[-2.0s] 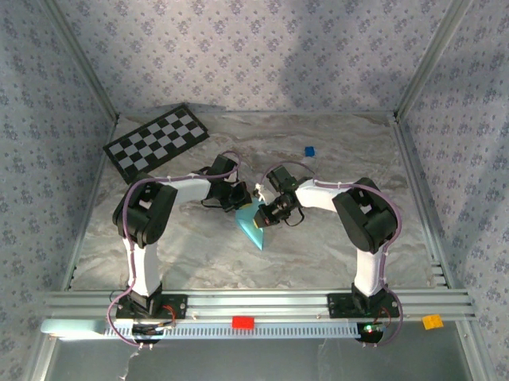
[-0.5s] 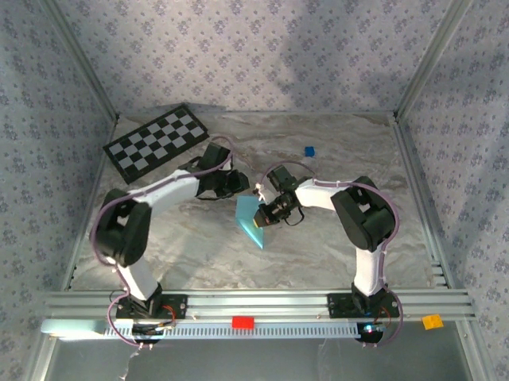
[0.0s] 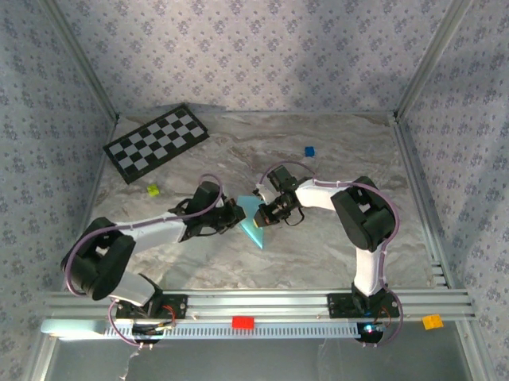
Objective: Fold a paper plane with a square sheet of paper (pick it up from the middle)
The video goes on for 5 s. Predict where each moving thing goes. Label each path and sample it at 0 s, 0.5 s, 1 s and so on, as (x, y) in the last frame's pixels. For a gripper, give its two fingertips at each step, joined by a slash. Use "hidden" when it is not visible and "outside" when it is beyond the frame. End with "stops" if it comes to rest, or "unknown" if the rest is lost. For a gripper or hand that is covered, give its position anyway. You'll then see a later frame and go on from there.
robot's left gripper: (245, 216)/(245, 216) (251, 220)/(251, 220) (248, 225)/(248, 225) (248, 225)/(248, 225) (249, 225)/(249, 225) (249, 225)/(249, 225) (250, 225)/(250, 225) (250, 225)/(250, 225) (250, 226)/(250, 226) (251, 225)/(251, 224) (251, 230)/(251, 230)
robot's right gripper: (256, 225)/(256, 225) (256, 225)/(256, 225) (256, 225)/(256, 225) (256, 222)/(259, 222) (253, 231)/(253, 231) (252, 240)/(252, 240) (255, 245)/(255, 245) (262, 253)/(263, 253) (248, 233)/(249, 233) (255, 241)/(255, 241) (257, 240)/(257, 240)

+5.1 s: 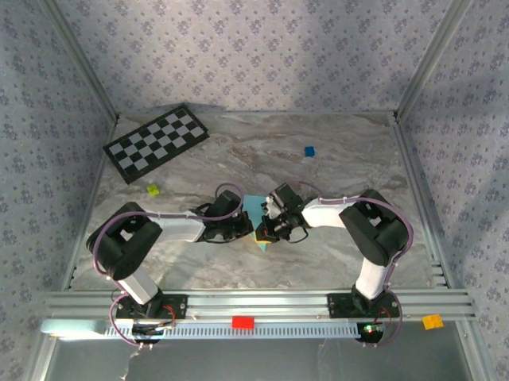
robot's left gripper: (251, 229)/(251, 229) (242, 221)/(242, 221) (235, 213)/(235, 213) (247, 224)/(247, 224) (246, 224)/(246, 224) (246, 225)/(246, 225) (244, 228)/(244, 228) (233, 222)/(241, 218) (226, 224)/(234, 218) (228, 225)/(236, 218) (235, 222)/(242, 214)
robot's right gripper: (257, 240)/(257, 240) (258, 240)/(258, 240) (258, 241)/(258, 241) (258, 241)/(258, 241) (249, 234)/(249, 234) (256, 242)/(257, 242) (266, 237)/(268, 237) (267, 228)/(274, 229) (261, 228)/(265, 229) (262, 224)/(262, 224) (262, 224)/(262, 224)

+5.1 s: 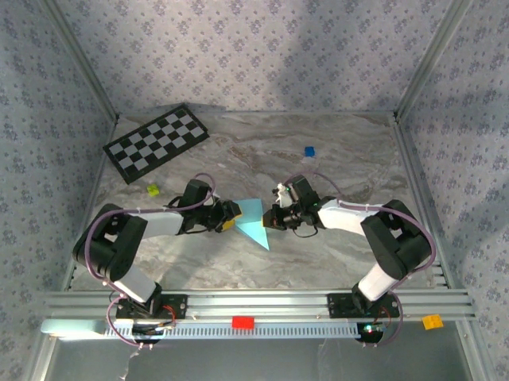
robot's left gripper: (235, 222)/(242, 214) (238, 218)/(244, 211) (241, 213)/(241, 213) (239, 209)/(239, 209) (238, 210)/(238, 210) (241, 210)/(241, 210) (241, 209)/(241, 209) (242, 209)/(242, 209) (241, 209)/(242, 209) (232, 213)/(240, 205) (230, 211)/(234, 207)
robot's right gripper: (262, 224)/(262, 224) (262, 223)/(262, 223) (264, 225)/(268, 226) (259, 230)/(270, 224) (252, 237)/(260, 228) (254, 232)/(259, 227) (255, 232)/(258, 228) stops

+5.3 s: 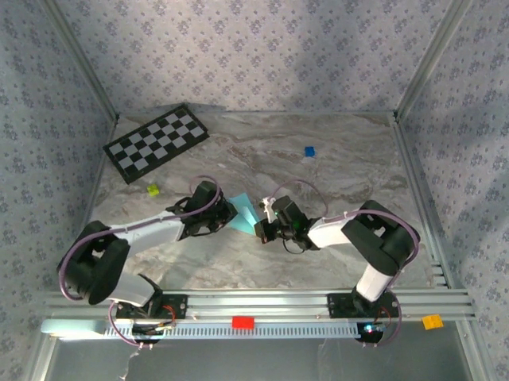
robot's left gripper: (233, 215)/(235, 213) (242, 213)/(243, 212) (244, 211)/(245, 210) (241, 212)/(241, 211) (236, 210)/(237, 209) (236, 213)/(236, 212) (231, 222)/(231, 222) stops

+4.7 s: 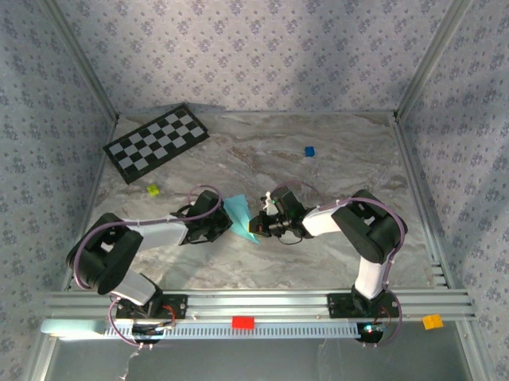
robot's left gripper: (230, 224)/(230, 224) (229, 224)/(229, 224) (229, 225)/(229, 225) (228, 225)/(228, 225) (228, 225)/(228, 225) (228, 225)/(228, 225) (228, 226)/(228, 226) (228, 226)/(228, 226) (228, 226)/(228, 226) (240, 212)/(240, 212) (246, 215)/(246, 215)

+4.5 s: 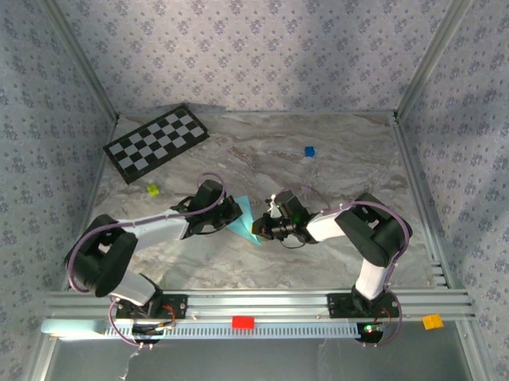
robot's right gripper: (251, 231)/(251, 231) (252, 231)/(252, 231) (252, 231)/(252, 231) (252, 231)/(252, 231) (254, 233)/(257, 234) (256, 235)/(259, 236) (260, 239)/(262, 240) (259, 237)/(262, 237) (253, 233)/(259, 234) (256, 238)/(259, 238) (257, 238)/(259, 238)

